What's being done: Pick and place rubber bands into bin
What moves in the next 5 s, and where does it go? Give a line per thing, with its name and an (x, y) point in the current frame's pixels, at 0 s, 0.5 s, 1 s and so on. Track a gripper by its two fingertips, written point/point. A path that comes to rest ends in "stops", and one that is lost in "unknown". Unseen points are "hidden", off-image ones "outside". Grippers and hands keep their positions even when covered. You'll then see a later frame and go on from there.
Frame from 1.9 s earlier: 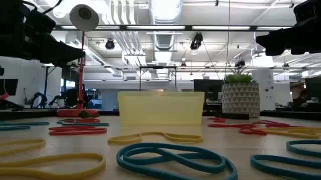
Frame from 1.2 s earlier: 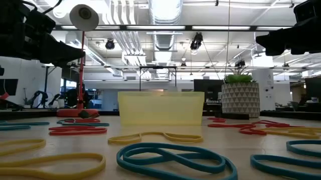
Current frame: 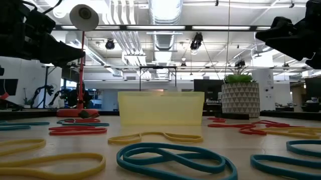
thick black rubber band: (232, 116) (232, 116) (232, 116) (232, 116) (232, 116) (232, 116) (232, 116) (232, 116) (214, 101) (192, 83) (175, 69)
robot's right gripper: (263, 42)/(254, 36) (273, 3)/(258, 20) (252, 21)/(249, 36) (233, 20)/(236, 34) (250, 69)/(259, 72) (240, 100)/(248, 99) (239, 118)/(245, 114) (233, 119)/(239, 117) (236, 122)/(237, 122) (196, 70)/(196, 70) (162, 55)/(165, 57)

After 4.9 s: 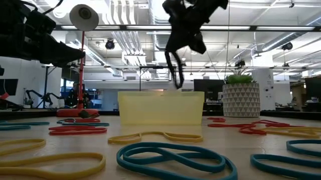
dark twisted rubber band: (88, 115) (88, 115) (88, 115) (88, 115) (88, 115) (88, 115) (88, 115) (87, 115) (98, 104) (138, 70) hidden
robot's left gripper: (84, 62)/(81, 60) (85, 56)/(83, 53) (88, 27)/(86, 20) (89, 36)/(88, 30) (76, 93)/(75, 93) (97, 87)/(92, 89) (90, 104)/(84, 105) (85, 114)/(79, 115) (89, 115)/(89, 115) (141, 55)/(141, 55) (152, 83)/(151, 83)
robot's right gripper: (166, 52)/(167, 53) (155, 40)/(162, 49) (165, 32)/(172, 40) (166, 37)/(172, 44) (174, 44)/(180, 50) (190, 53)/(193, 57) (196, 76)/(198, 78) (194, 84)/(196, 85) (191, 83)/(194, 84) (194, 60)/(198, 61) (207, 58)/(211, 60)

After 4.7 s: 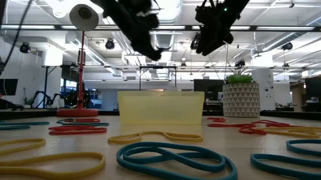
translucent yellow bin: (161, 109) (161, 109) (161, 109) (161, 108) (159, 107) (173, 95) (173, 105) (172, 109) stops
robot's left gripper: (158, 62)/(158, 61) (147, 67)/(147, 65) (126, 43)/(129, 37) (114, 48)/(115, 41) (114, 47)/(115, 41) (114, 47)/(115, 41) (120, 45)/(121, 39) (120, 46)/(121, 40) (103, 60)/(102, 57) (94, 97)/(90, 97) (92, 116)/(86, 119)
robot's right gripper: (197, 54)/(202, 56) (215, 67)/(218, 70) (227, 109)/(238, 110) (214, 116)/(225, 116) (220, 125)/(224, 124) (225, 124)/(225, 124) (214, 100)/(214, 100) (181, 26)/(181, 26) (176, 52)/(177, 52) (180, 46)/(187, 50) (180, 47)/(187, 51)

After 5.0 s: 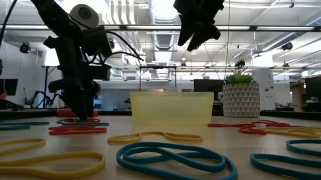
red rubber band: (82, 120) (111, 105) (139, 90) (168, 75) hidden hidden hidden hidden hidden hidden hidden
teal rubber band: (83, 123) (84, 123) (84, 123) (85, 123) (85, 123) (85, 123) (85, 123) (85, 123) (84, 123) (105, 96) (146, 85)
robot's left gripper: (92, 116)/(86, 119) (84, 132)/(84, 132) (141, 50)/(141, 50) (165, 66)/(165, 66) (144, 62)/(143, 61) (85, 93)/(74, 93) (85, 108)/(72, 109) (80, 126)/(68, 127) (75, 134)/(72, 134) (98, 95)/(98, 95) (156, 62)/(156, 62)
robot's right gripper: (180, 47)/(187, 51) (181, 48)/(188, 52) (183, 49)/(190, 52) (193, 52)/(200, 54) (196, 52)/(202, 53) (192, 50)/(198, 51) (191, 50)/(198, 52) (192, 51)/(199, 52) (195, 55)/(202, 56) (196, 58)/(203, 59) (203, 59)/(209, 59)

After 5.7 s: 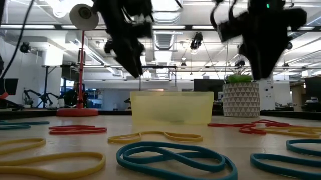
red rubber band: (275, 124) (275, 124) (278, 123) (279, 122) (236, 84) (182, 73) hidden hidden hidden hidden hidden
robot's left gripper: (141, 74)/(137, 76) (116, 39)/(114, 33) (98, 55)/(98, 50) (108, 49)/(108, 42) (111, 51)/(111, 45) (115, 54)/(116, 48) (57, 61)/(48, 54) outside outside (10, 101)/(10, 101) (143, 66)/(143, 66)
robot's right gripper: (265, 81)/(259, 82) (295, 110)/(280, 109) (297, 130)/(283, 128) (283, 137)/(280, 136) (230, 92)/(230, 92) (182, 50)/(182, 50) (174, 64)/(176, 67) (178, 60)/(181, 63) (178, 62)/(181, 63) (177, 61)/(182, 63) (203, 47)/(206, 47)

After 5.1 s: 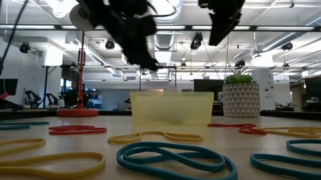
dark rubber band: (152, 67) (173, 117) stops
red rubber band: hidden hidden hidden hidden hidden (268, 98) (189, 75) hidden hidden hidden hidden
teal rubber band: (23, 123) (23, 123) (23, 123) (23, 123) (23, 123) (23, 123) (23, 123) (23, 123) (23, 123) (26, 124) (30, 124)
robot's left gripper: (157, 71)/(157, 71) (164, 78)/(164, 76) (157, 63)/(157, 59) (151, 62)/(151, 58) (148, 65)/(148, 60) (145, 67)/(144, 63) (116, 54)/(113, 50) (53, 78)/(44, 74) (34, 106)/(27, 105) (27, 126)/(18, 131) (61, 122)/(61, 122)
robot's right gripper: (211, 46)/(214, 47) (281, 74)/(278, 76) outside outside outside (238, 59)/(238, 59) (182, 61)/(184, 63) (172, 50)/(177, 58) (180, 41)/(187, 49) (179, 41)/(187, 50) (177, 45)/(185, 52)

